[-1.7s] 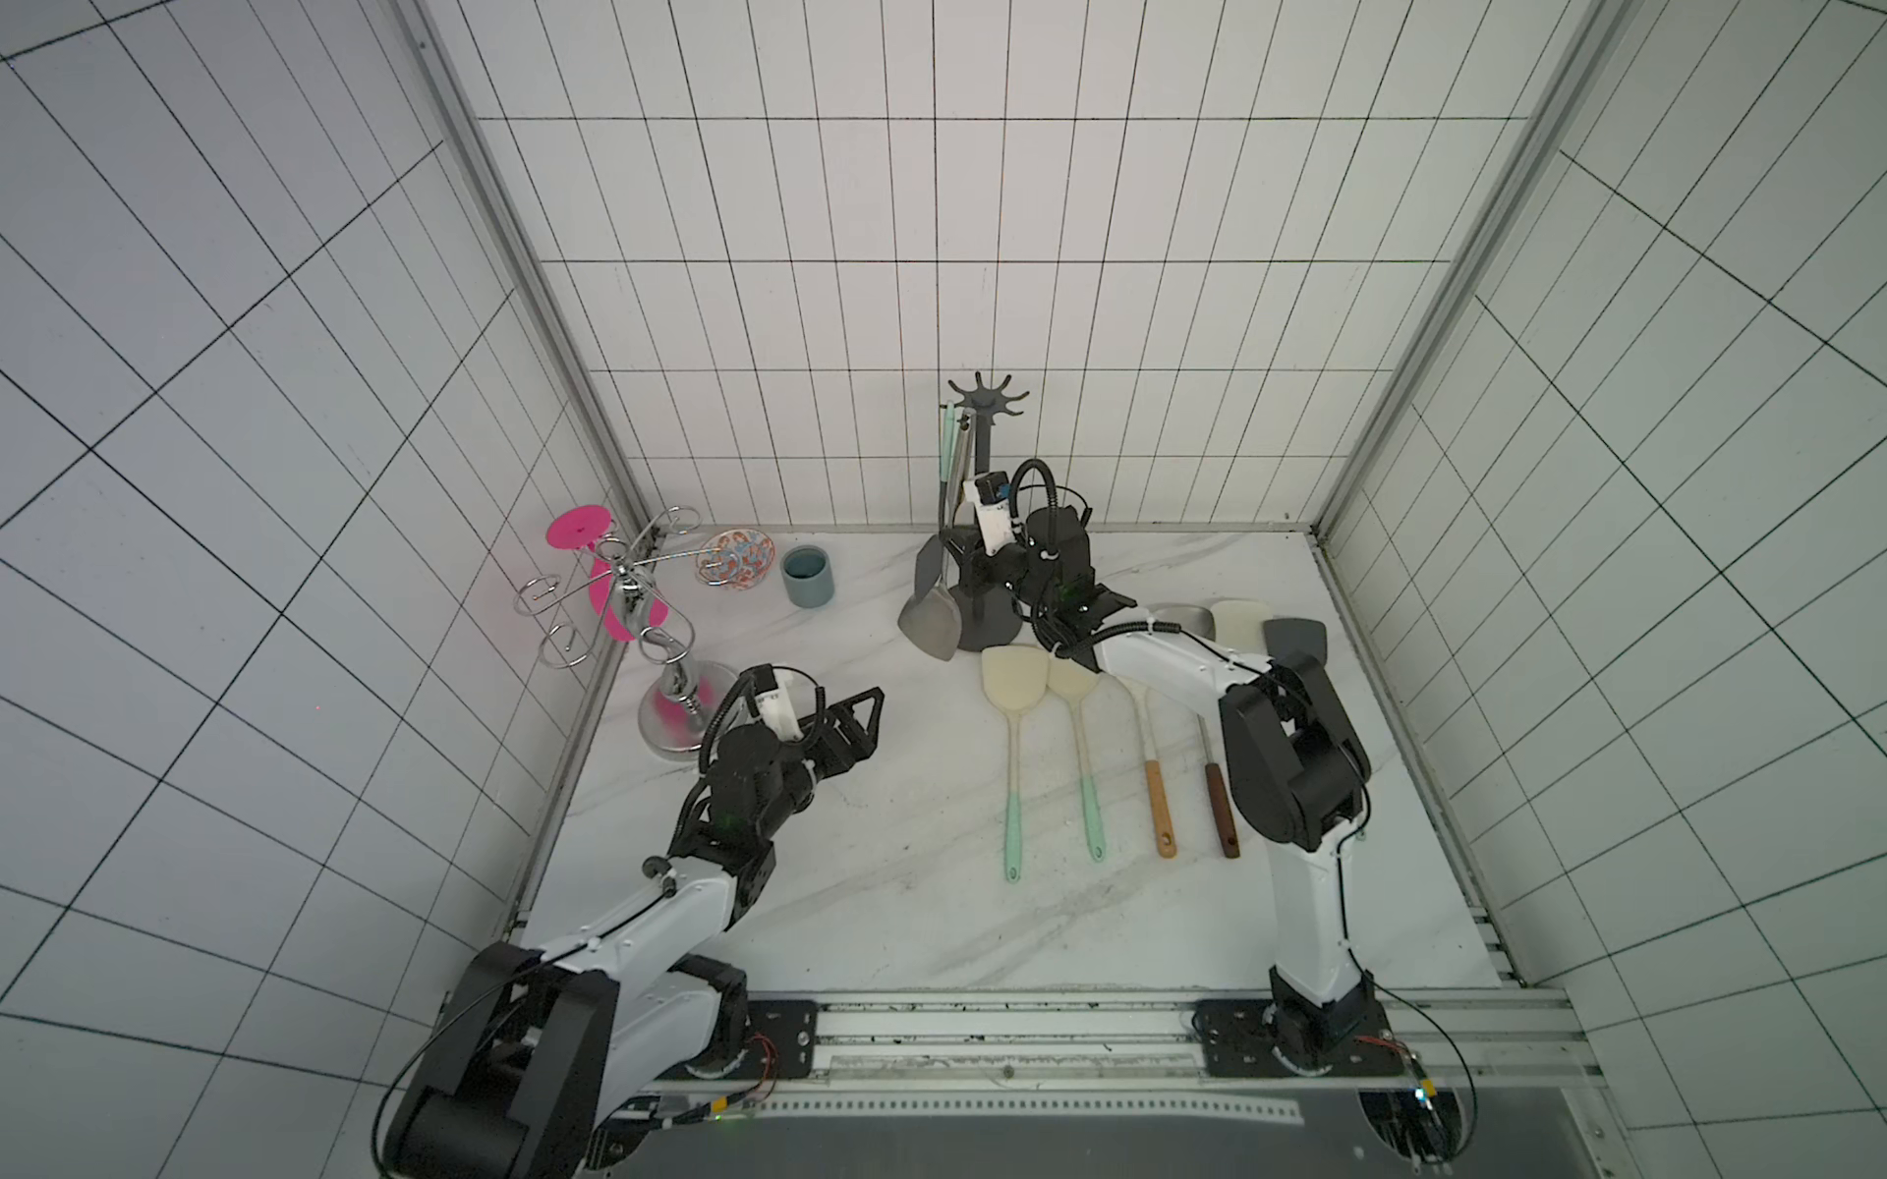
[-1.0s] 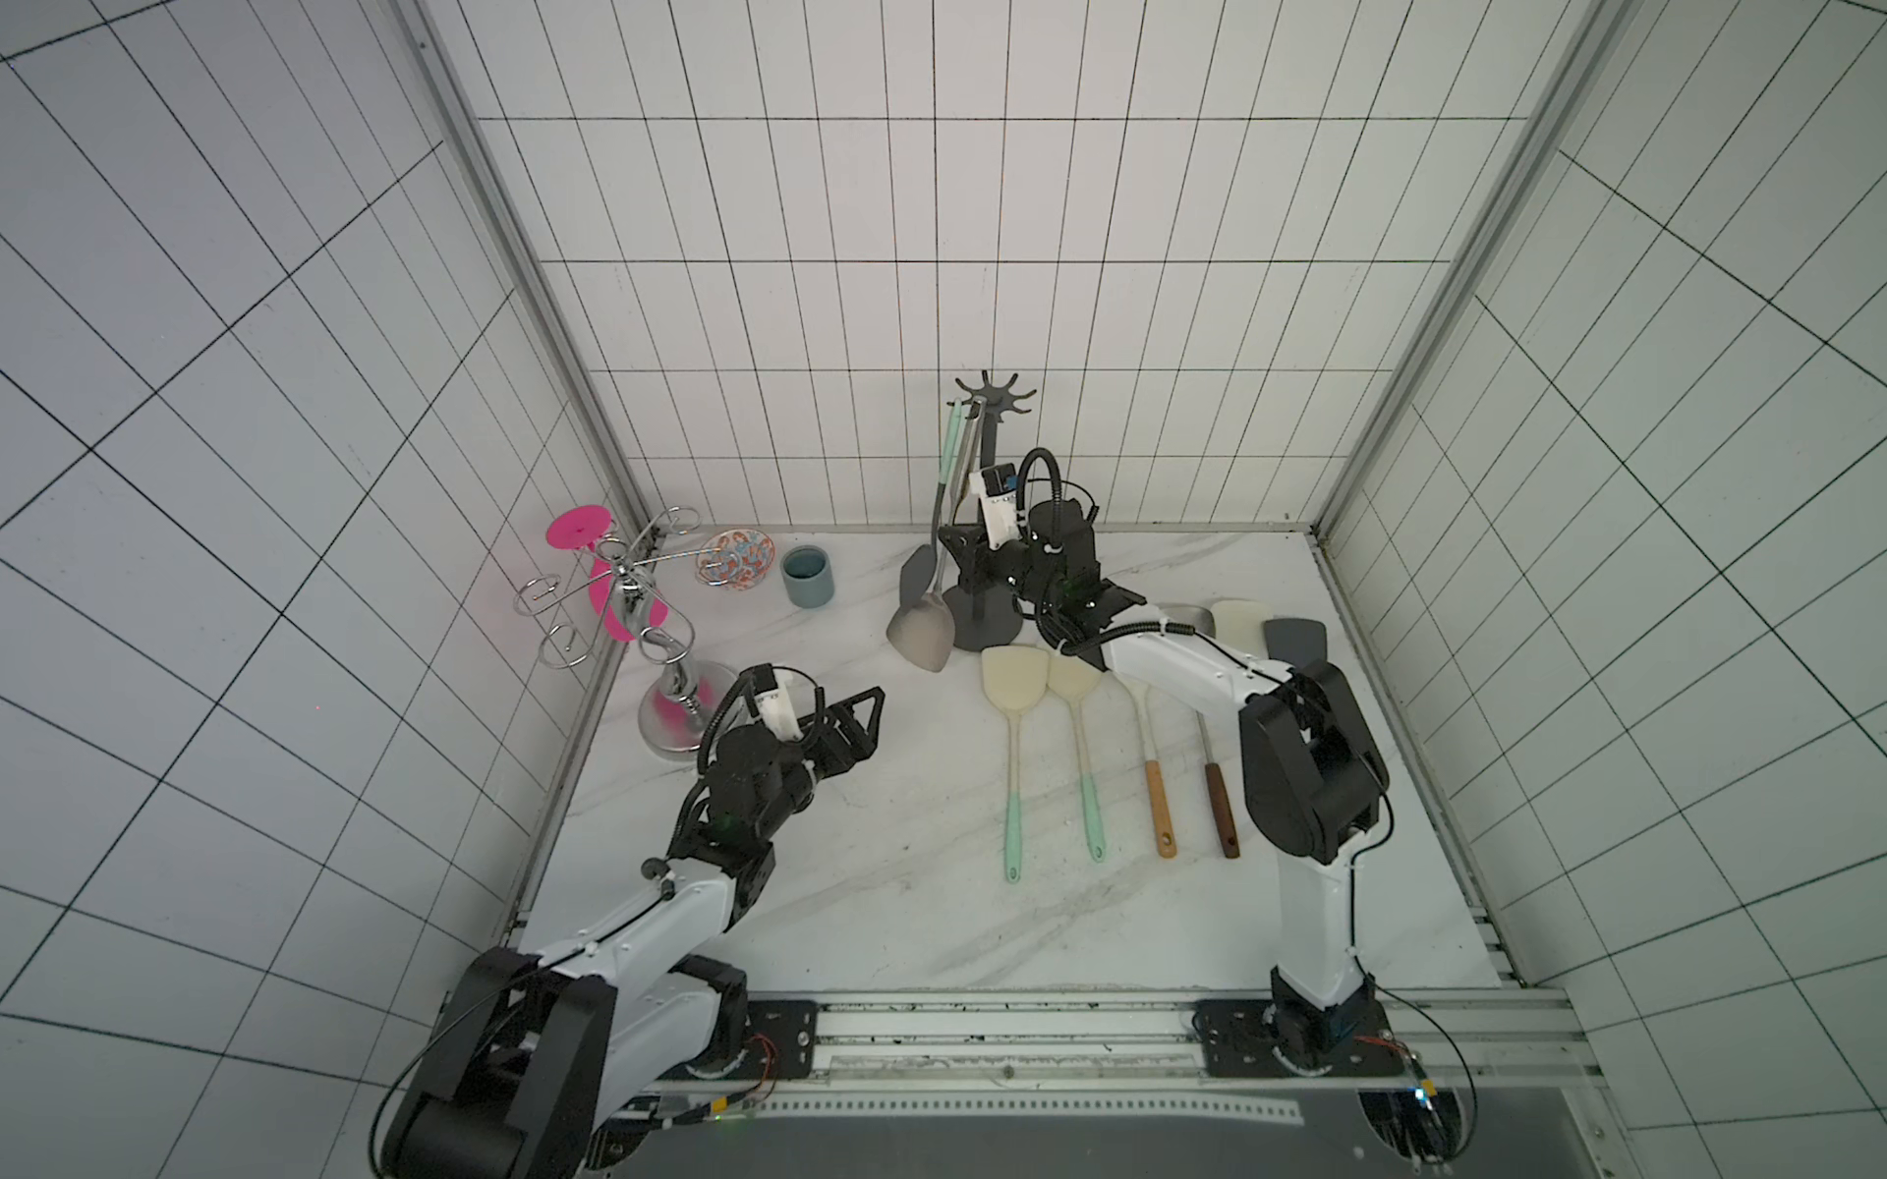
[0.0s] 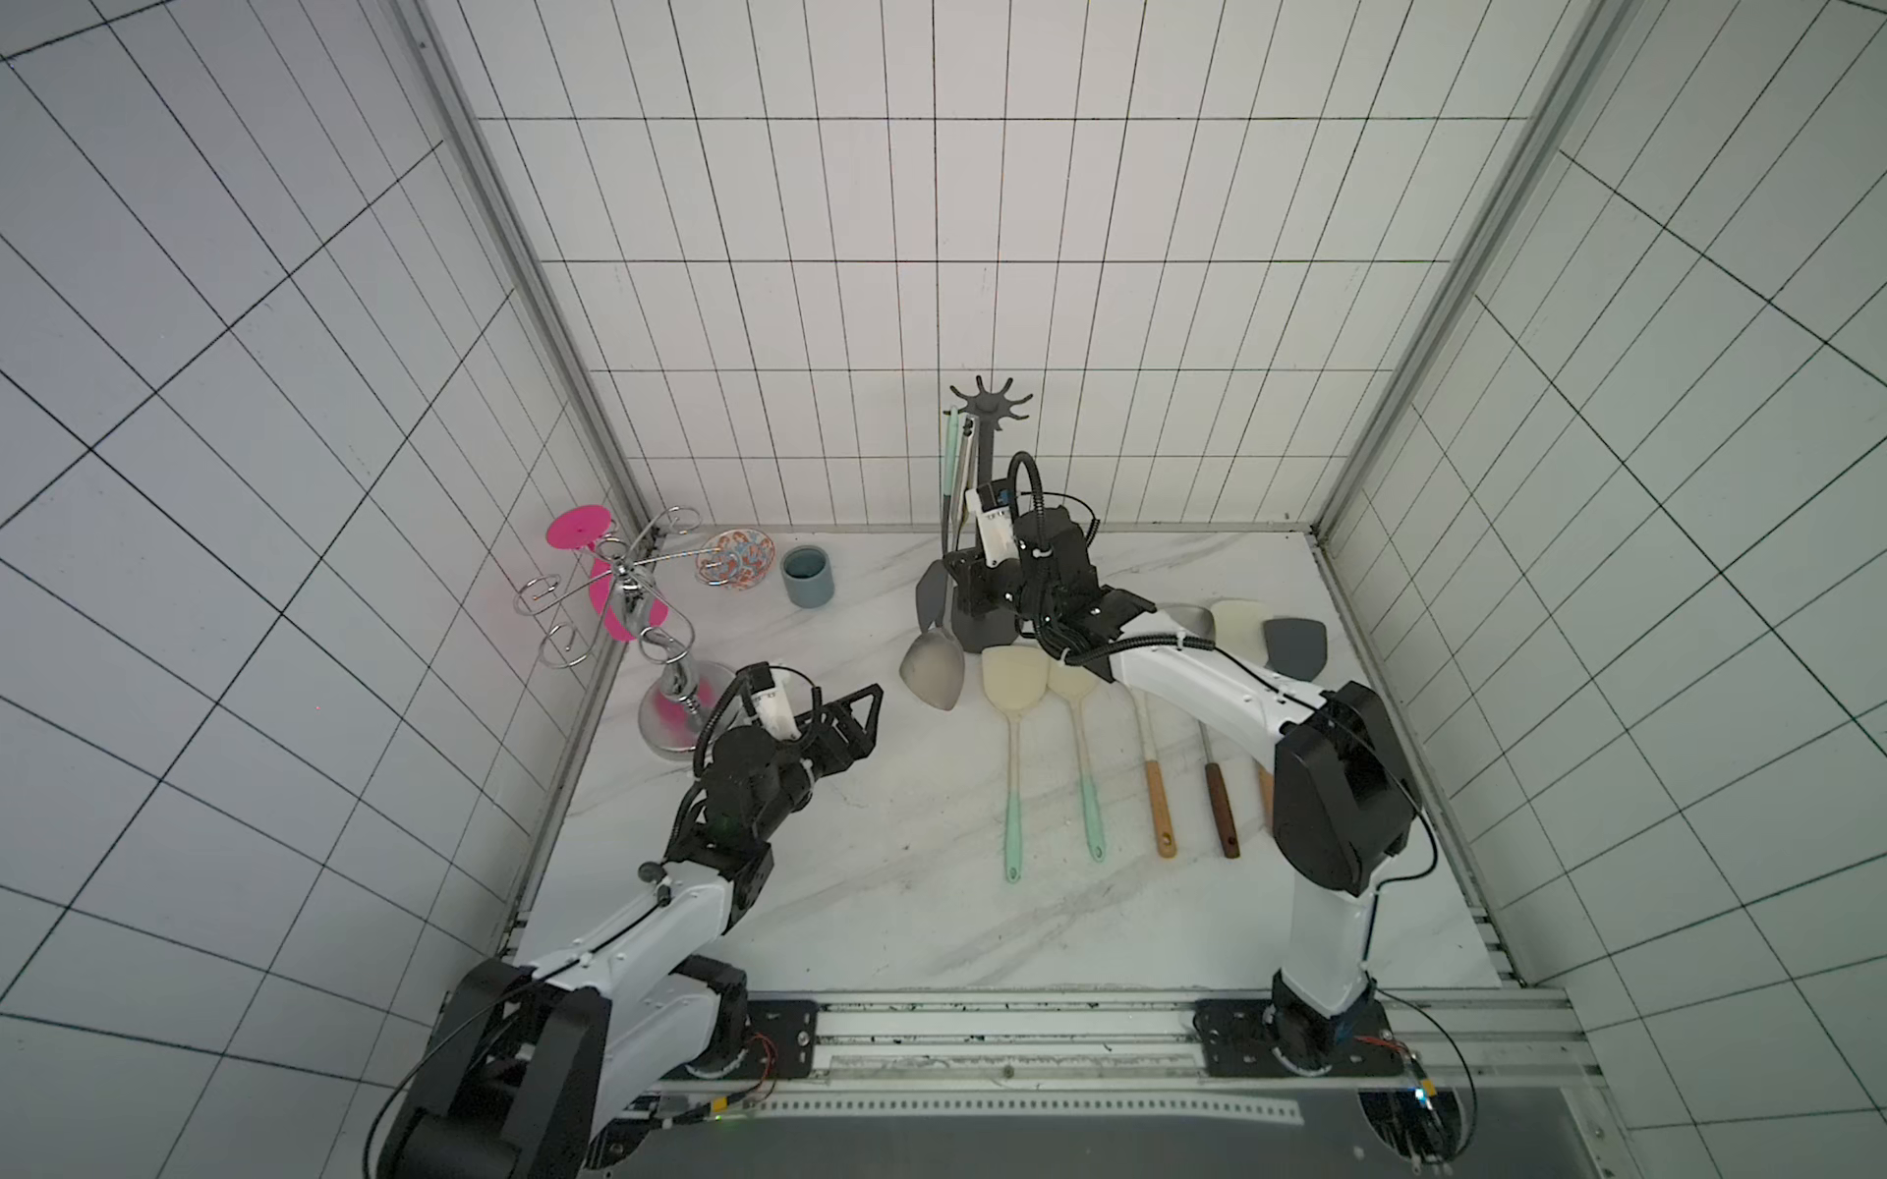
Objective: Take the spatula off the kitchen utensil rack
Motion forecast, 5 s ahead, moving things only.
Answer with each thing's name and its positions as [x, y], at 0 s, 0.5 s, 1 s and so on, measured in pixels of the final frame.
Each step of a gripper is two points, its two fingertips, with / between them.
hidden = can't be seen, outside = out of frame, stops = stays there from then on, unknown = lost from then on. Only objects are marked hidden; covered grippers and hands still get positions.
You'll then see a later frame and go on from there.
steel spatula: [940, 575] [947, 586] [949, 592] [940, 586] [934, 620] [929, 659] [913, 674] [916, 683] [921, 690] [955, 718] [977, 706]
robot's left gripper: [834, 707]/[878, 690] [834, 707]/[878, 690] [834, 707]/[878, 690] [835, 707]/[879, 690] [839, 695]/[881, 686] [861, 693]/[908, 702] [898, 692]/[935, 701] [935, 703]/[939, 704] [932, 711]/[936, 712] [976, 730]/[980, 732] [993, 726]/[997, 729]
robot's right gripper: [944, 559]/[949, 558] [950, 574]/[955, 572] [946, 583]/[951, 582] [937, 564]/[943, 561] [932, 595]/[937, 591] [920, 651]/[924, 648] [908, 659]/[911, 656] [902, 660]/[904, 658] [957, 628]/[974, 625] [956, 565]/[977, 575] [967, 565]/[971, 565]

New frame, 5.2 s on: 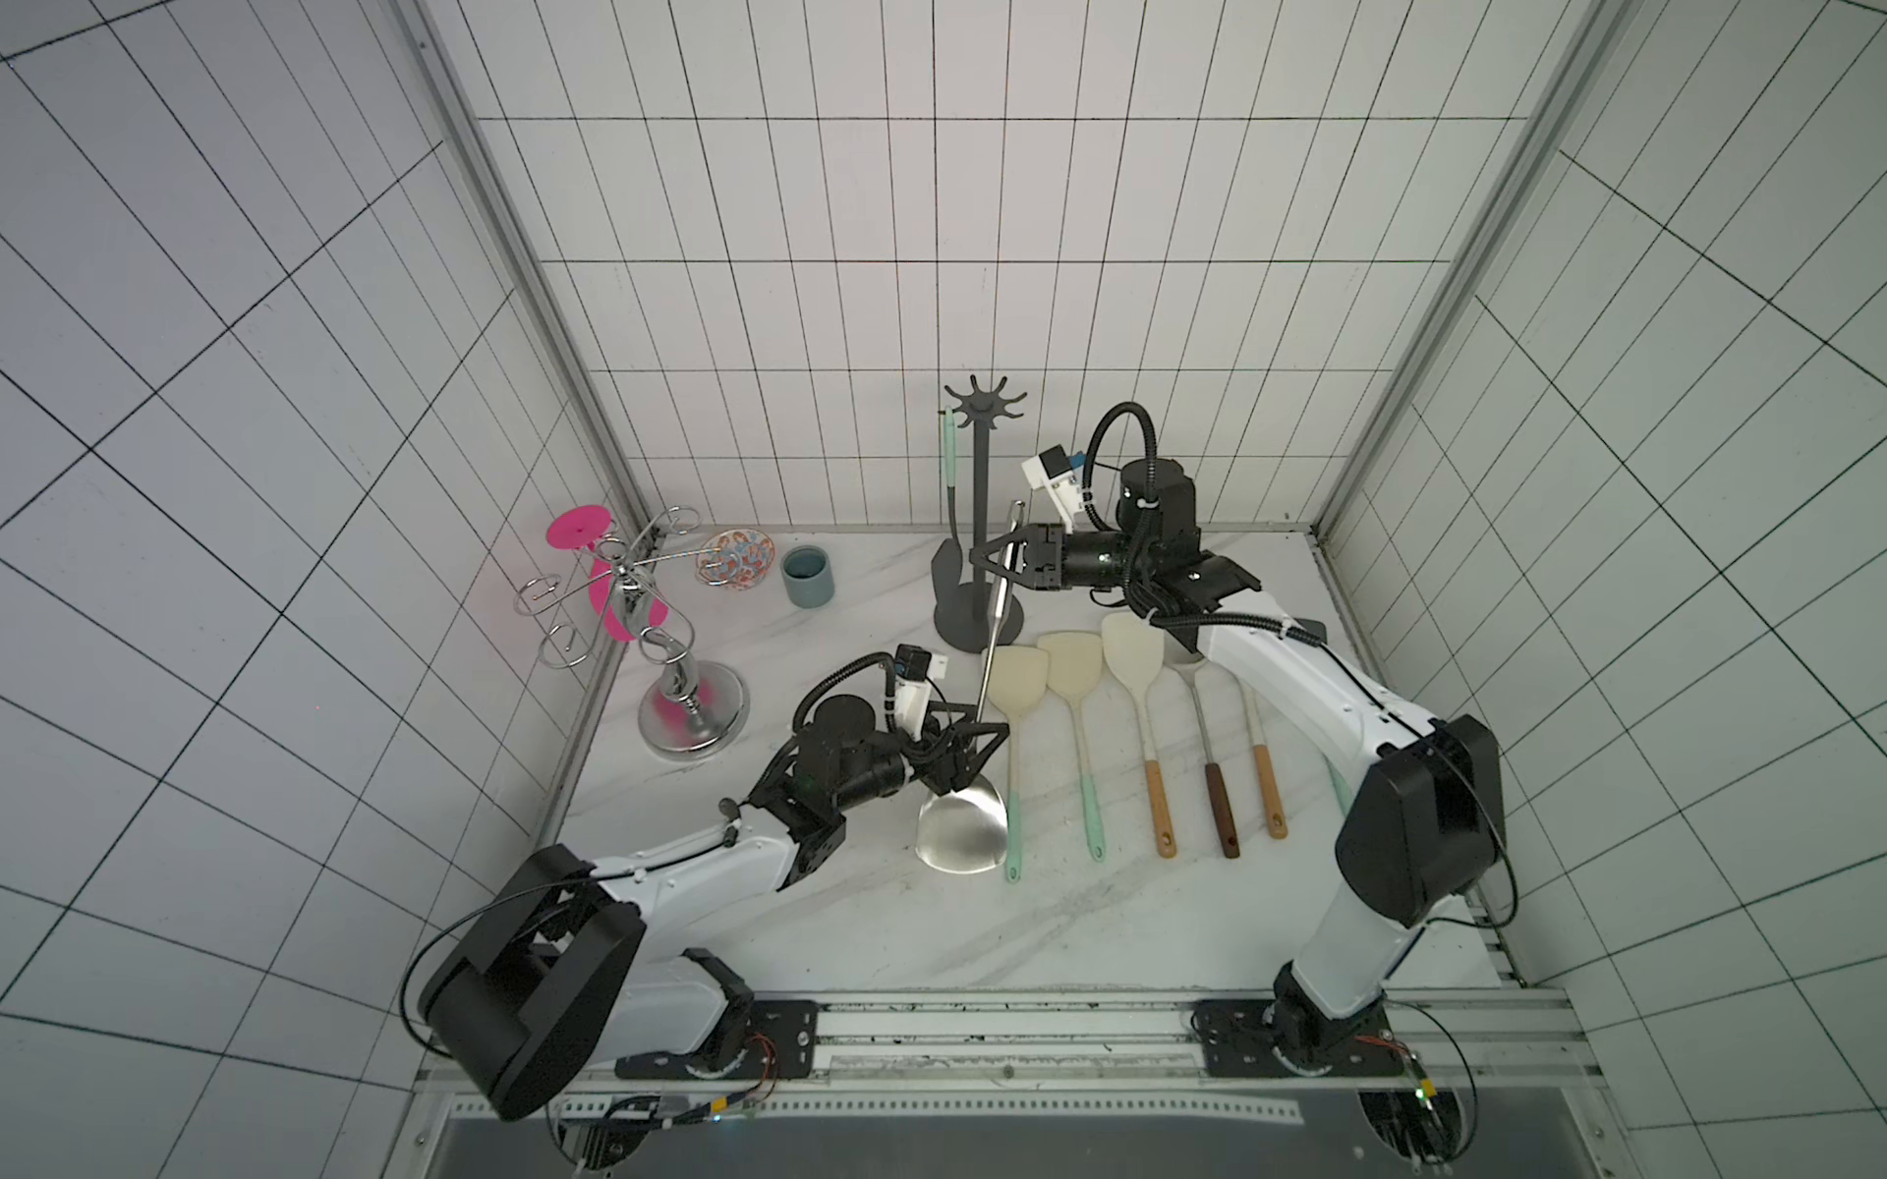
steel spatula: [982, 699] [989, 654] [997, 610] [1003, 625] [997, 642] [938, 667] [880, 692] [864, 714] [876, 723] [893, 725] [896, 736]
robot's left gripper: [978, 711]/[1008, 731] [876, 662]/[931, 657] [933, 665]/[956, 611] [990, 656]/[985, 585] [985, 646]/[983, 628] [980, 653]/[980, 643] [895, 694]/[898, 688] [879, 740]/[886, 739] [879, 747]/[886, 746] [895, 742]/[902, 742] [898, 754]/[904, 754]
robot's right gripper: [973, 553]/[977, 554] [1043, 512]/[1050, 513] [1055, 513]/[1064, 516] [1023, 568]/[1033, 567] [1035, 597]/[1044, 596] [1035, 625]/[1046, 623] [1066, 693]/[1118, 674] [1085, 711]/[1145, 702] [1116, 694]/[1182, 703] [1142, 689]/[1208, 708] [1143, 692]/[1210, 712]

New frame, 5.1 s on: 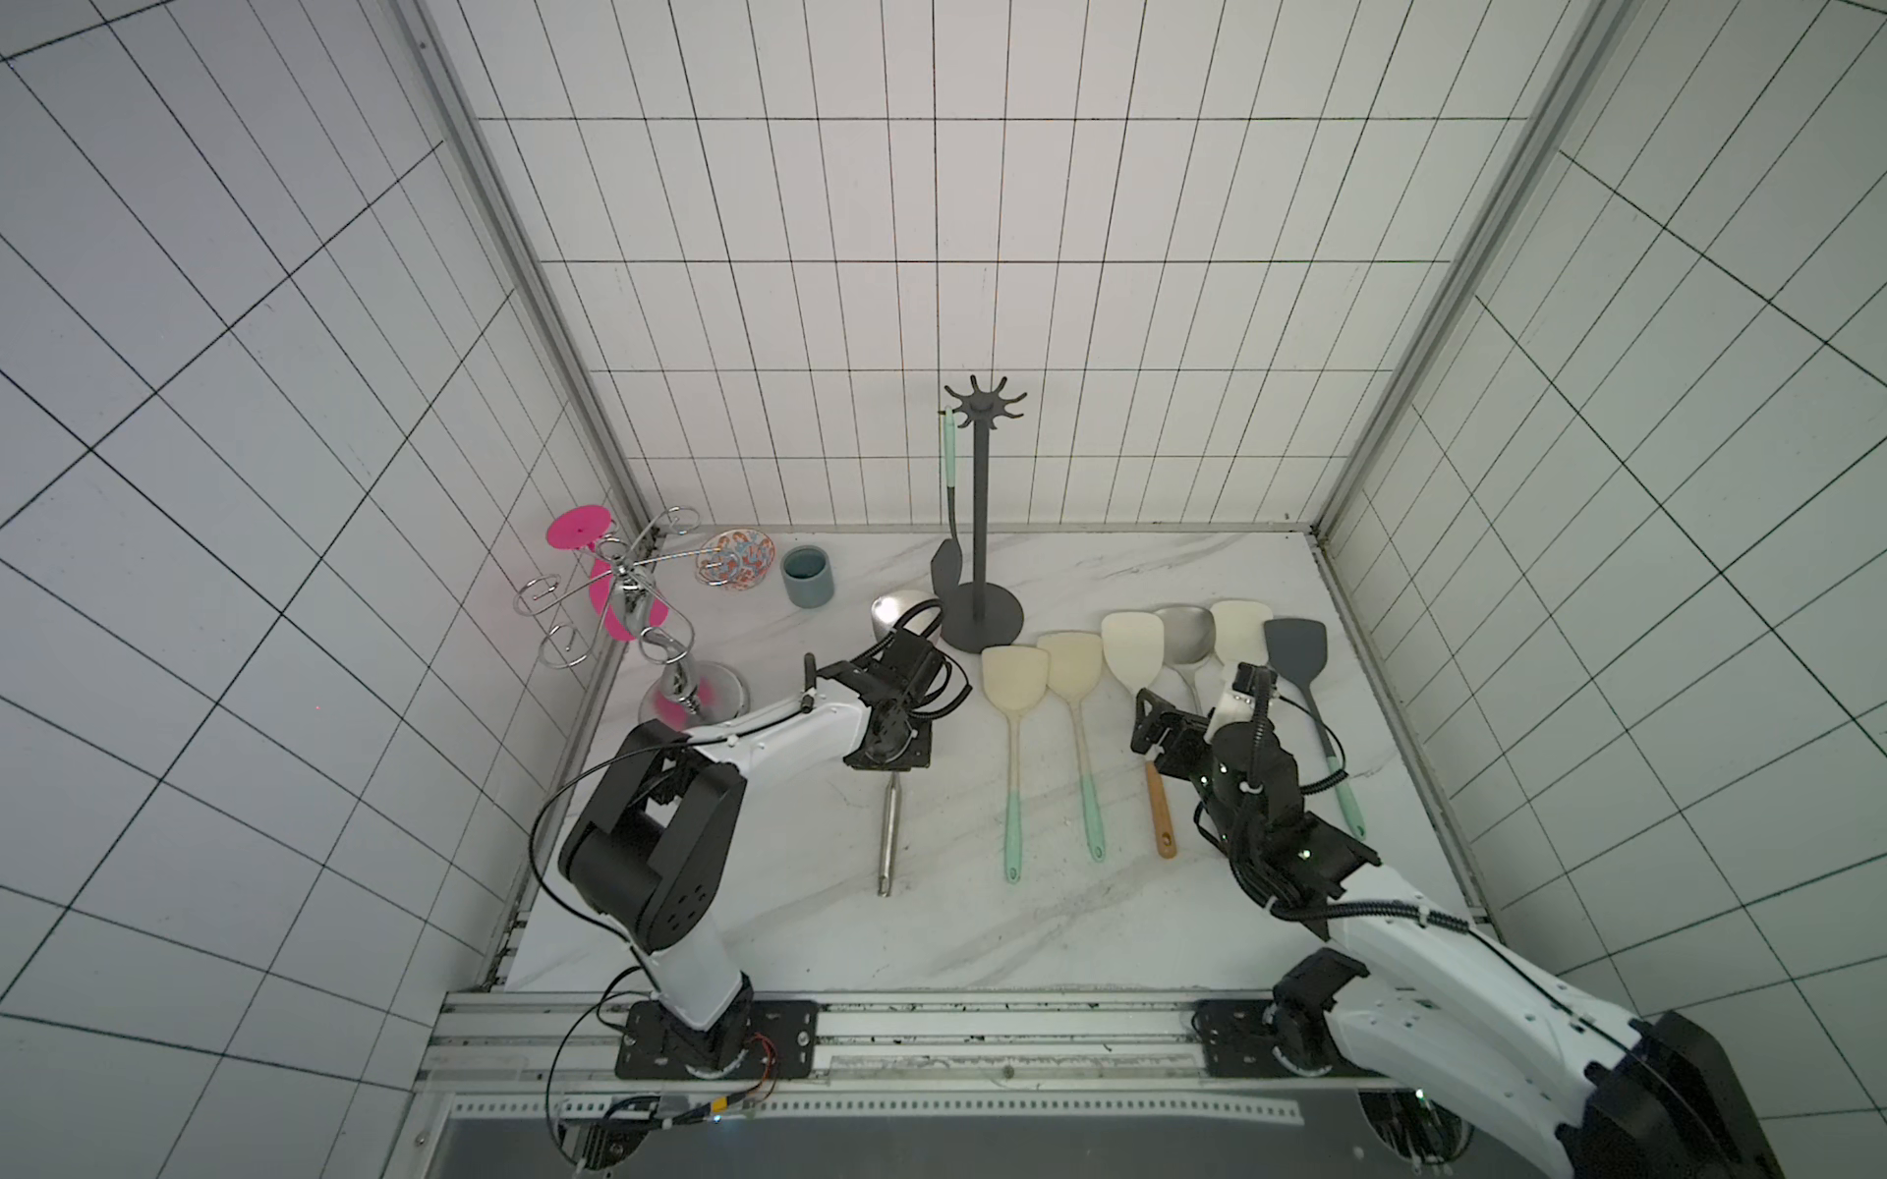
robot's left gripper: [897, 755]/[904, 755] [898, 757]/[905, 757] [906, 765]/[912, 766] [914, 769]/[921, 769] [915, 765]/[927, 764] [902, 738]/[948, 735] [845, 694]/[916, 689] [804, 727]/[871, 724] [821, 714]/[888, 714] [864, 626]/[935, 633] [883, 533]/[943, 539]
robot's right gripper: [1142, 693]/[1210, 714] [1139, 697]/[1209, 714] [1139, 697]/[1209, 714] [1139, 697]/[1209, 714] [1139, 697]/[1209, 714] [1137, 698]/[1207, 713] [1114, 712]/[1182, 715] [1106, 720]/[1174, 721] [1114, 709]/[1182, 718] stops

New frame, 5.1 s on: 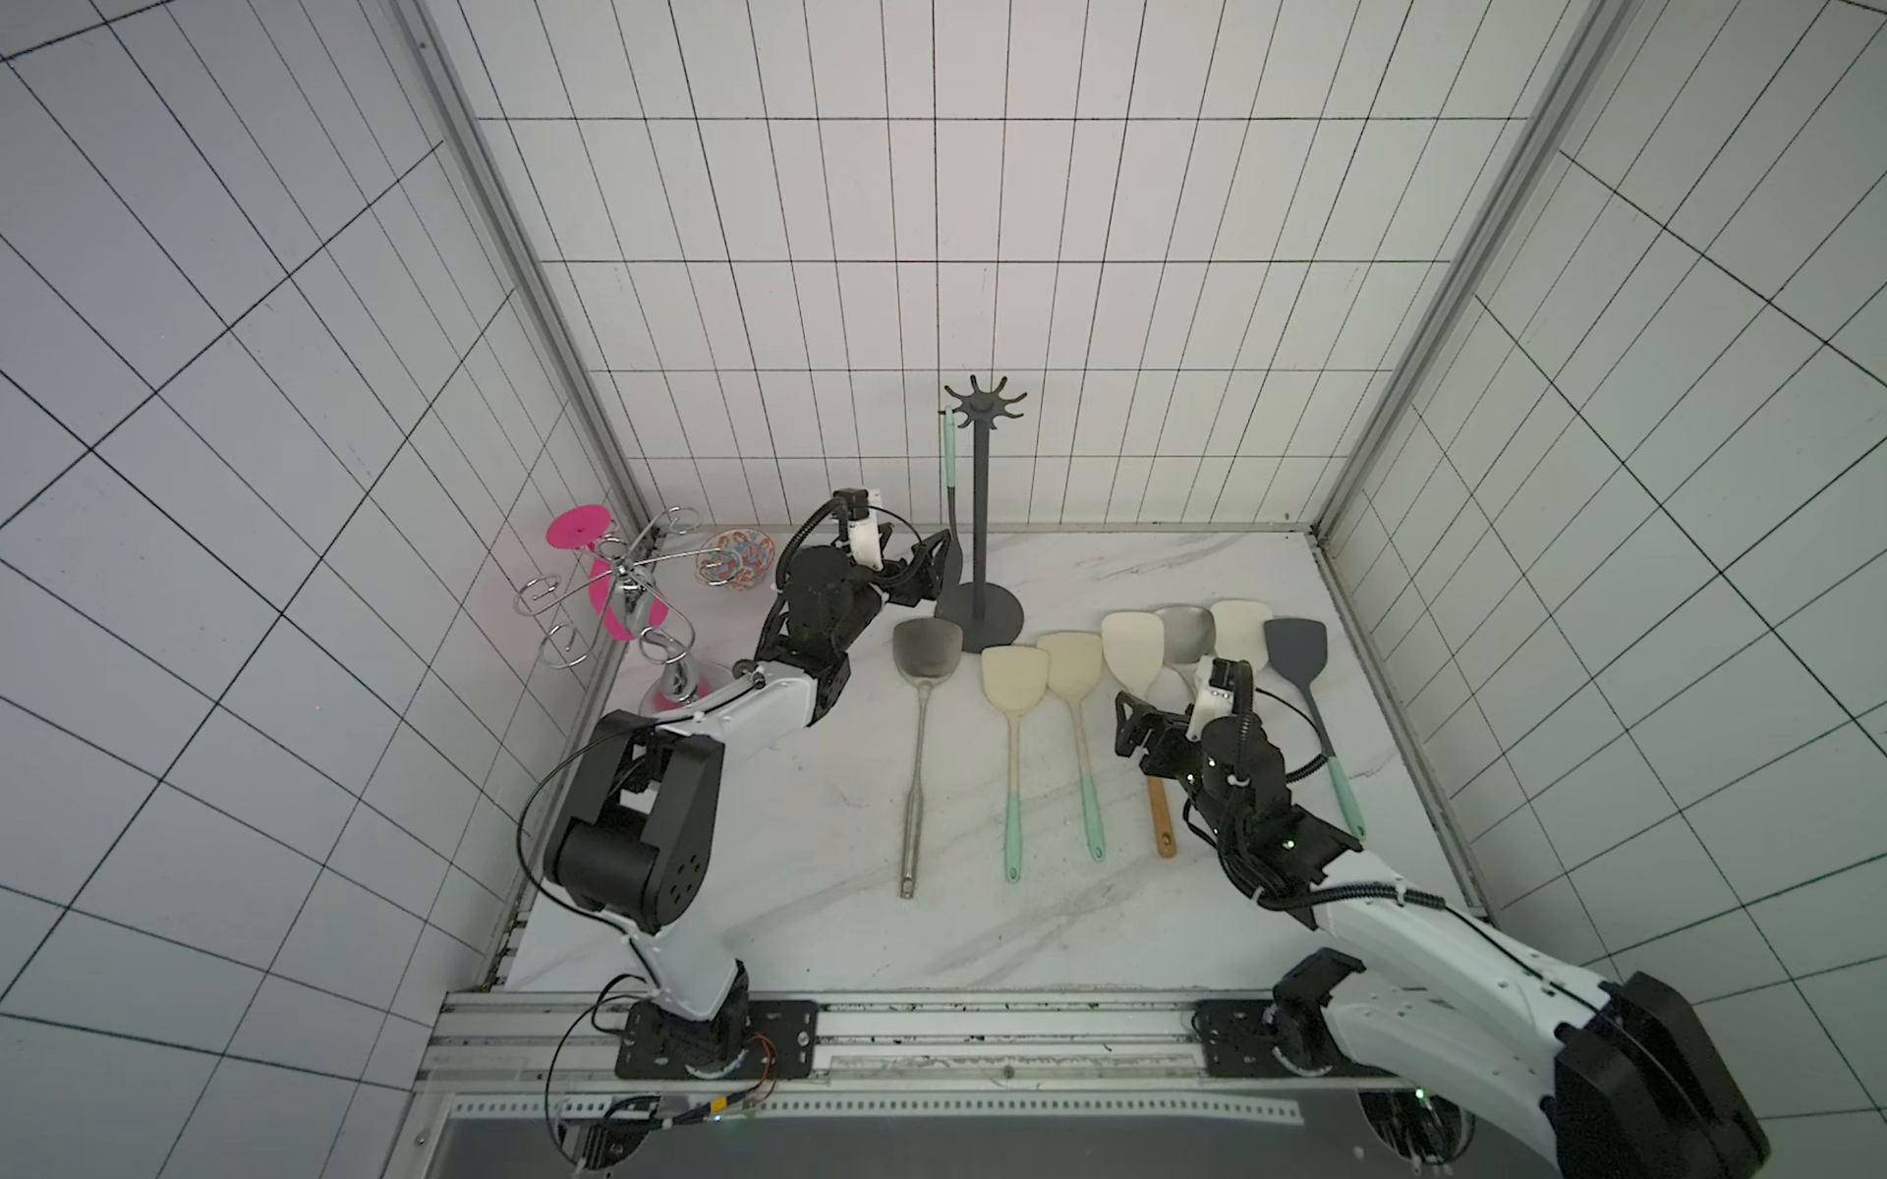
grey spatula with mint handle: [949, 510] [949, 510] [941, 512] [929, 515] [906, 522] [879, 530] [895, 608] [940, 679] [955, 708] stops
robot's left gripper: [893, 527]/[950, 535] [936, 485]/[968, 493] [954, 485]/[960, 487] [938, 490]/[946, 492] [914, 493]/[922, 495] [887, 477]/[896, 478] [913, 594]/[921, 598] [939, 658]/[947, 664] [979, 689]/[986, 695] stops
robot's right gripper: [1120, 696]/[1187, 709] [1119, 694]/[1186, 707] [1116, 696]/[1182, 708] [1114, 696]/[1180, 708] [1113, 696]/[1179, 708] [1109, 701]/[1175, 711] [1090, 719]/[1144, 716] [1097, 664]/[1149, 665] [1061, 662]/[1097, 676] [1046, 677]/[1069, 684] [1043, 667]/[1049, 669]

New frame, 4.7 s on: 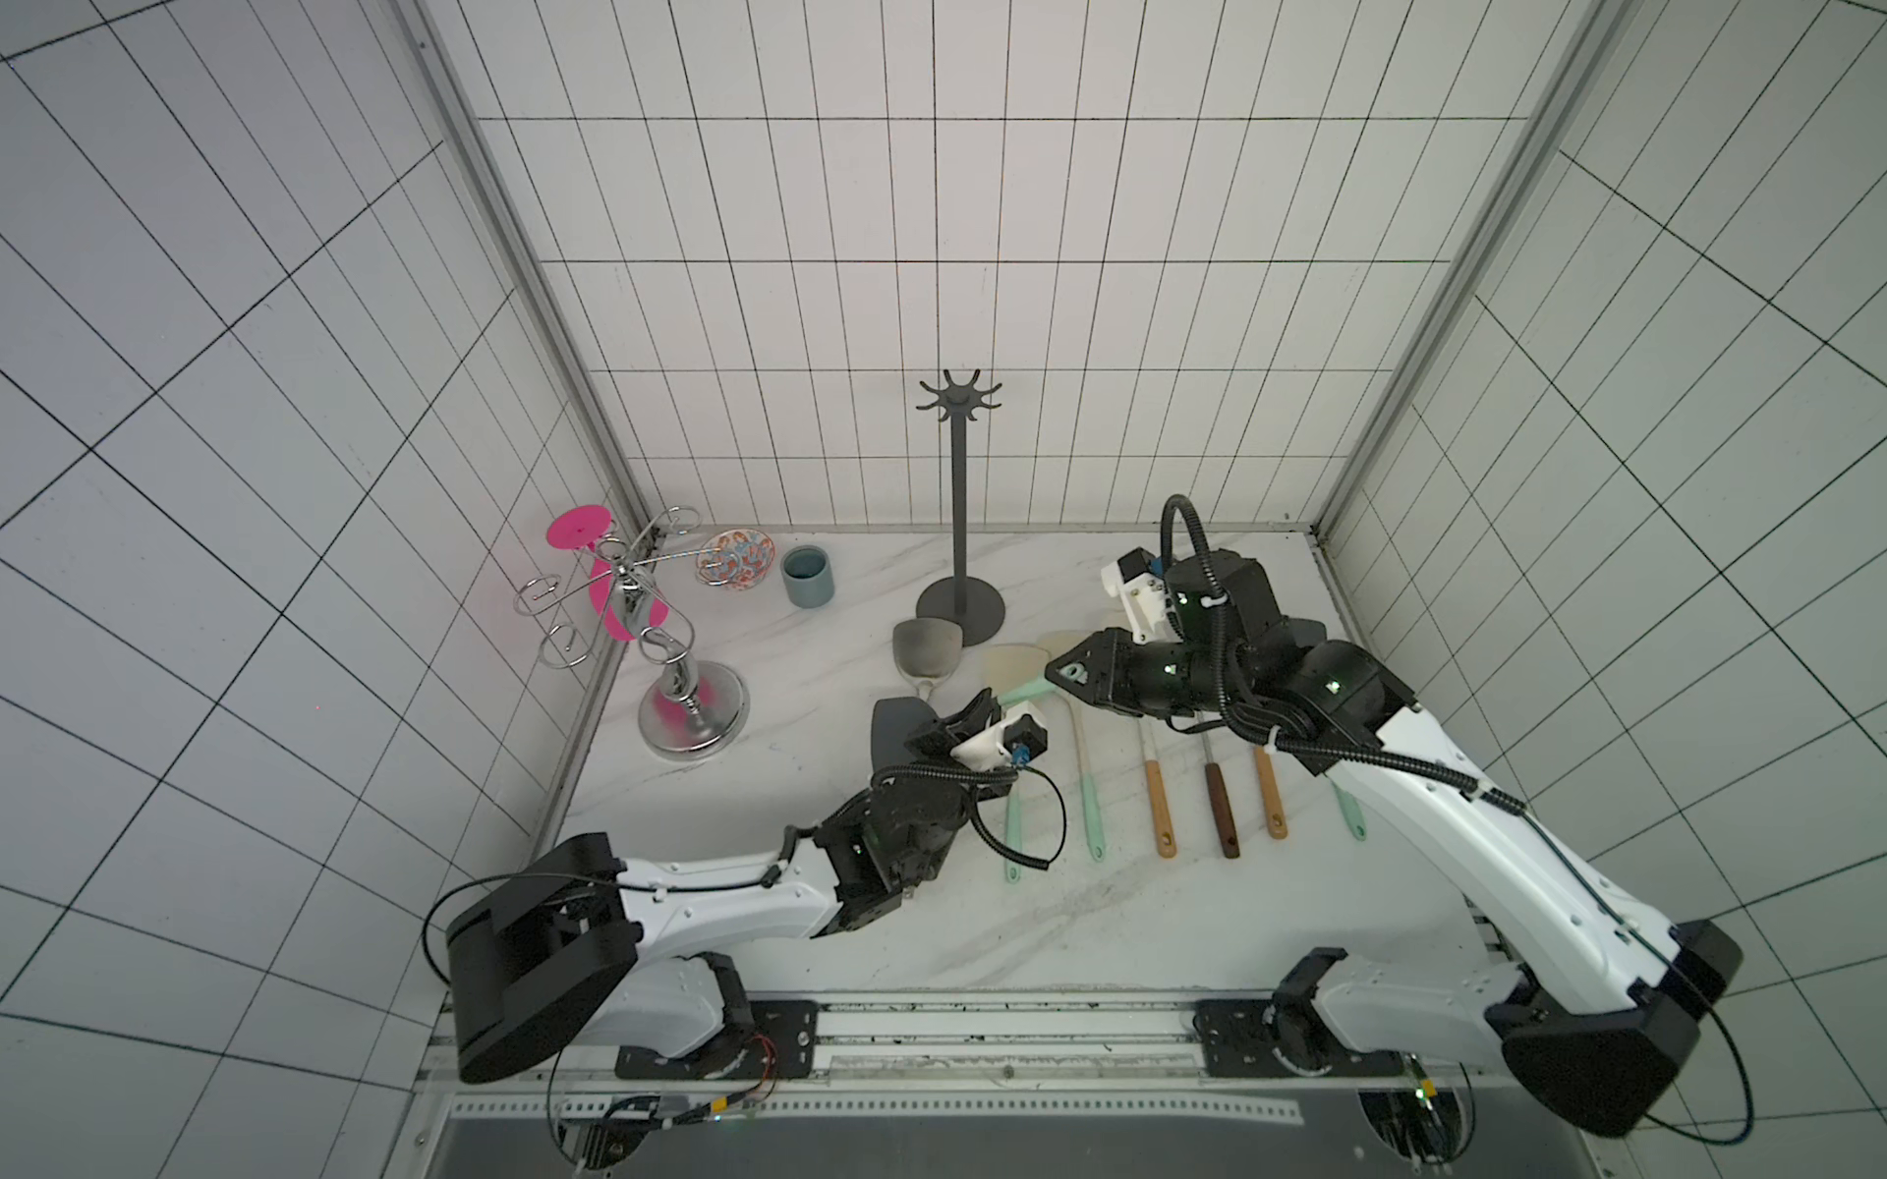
grey spatula with mint handle: [961, 719] [964, 702] [1014, 666] [1076, 648] [1076, 648] [1076, 656] [1054, 661] [1018, 666] [980, 679] [950, 689] [951, 675]
robot's left gripper: [988, 692]/[994, 698] [969, 674]/[1002, 700] [932, 638]/[1008, 684] [894, 608]/[970, 629] [905, 664]/[963, 656] [918, 694]/[964, 666] [921, 710]/[957, 664] [937, 722]/[961, 663] [969, 721]/[982, 656] [977, 694]/[979, 679] [963, 678]/[965, 670]
robot's right gripper: [1045, 672]/[1060, 677] [1049, 652]/[1056, 654] [1132, 651]/[1138, 652] [1172, 663]/[1178, 664] [1179, 685]/[1185, 685] [1183, 693]/[1188, 692] [1149, 689]/[1153, 688] [1117, 688]/[1123, 685] [1066, 705]/[1072, 700] [1043, 721]/[1049, 716] [1033, 738]/[1056, 720]

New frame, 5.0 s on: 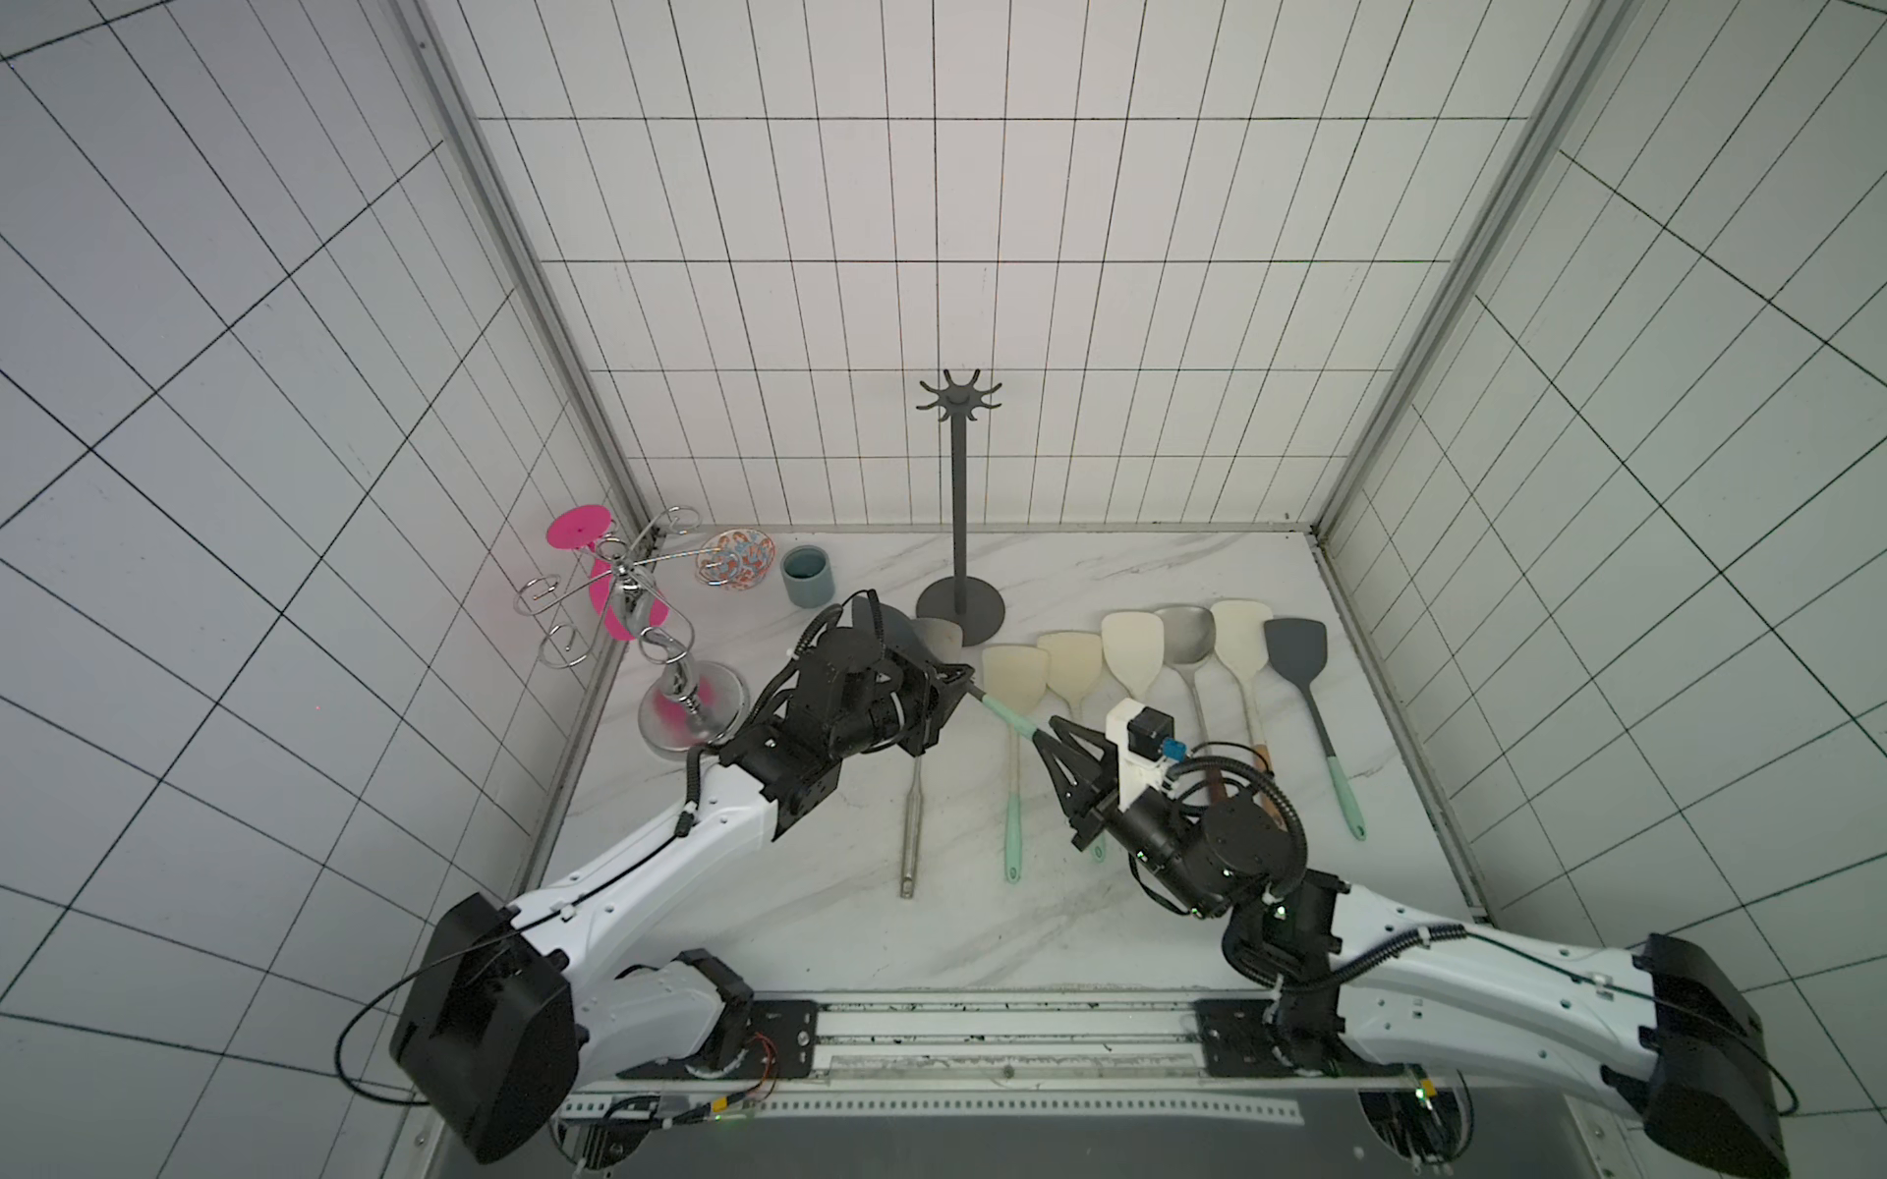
grey spatula with mint handle: [955, 675] [897, 681] [860, 701] [843, 737] stops
robot's left gripper: [968, 677]/[969, 670] [902, 675]/[908, 670] [848, 695]/[856, 694] [832, 753]/[840, 753] [835, 761]/[842, 761] [836, 759]/[843, 760] [833, 752]/[847, 753] [828, 704]/[861, 703] [838, 679]/[894, 678] [827, 713]/[900, 720] [820, 706]/[894, 717]
robot's right gripper: [1034, 736]/[1051, 723] [1063, 753]/[1133, 720] [1089, 742]/[1159, 724] [1096, 754]/[1167, 741] [1097, 744]/[1169, 732] [1097, 742]/[1168, 730] [1096, 741]/[1167, 729] [1094, 742]/[1164, 728] [1094, 748]/[1162, 729] [1104, 757]/[1172, 731] [1112, 764]/[1180, 731]

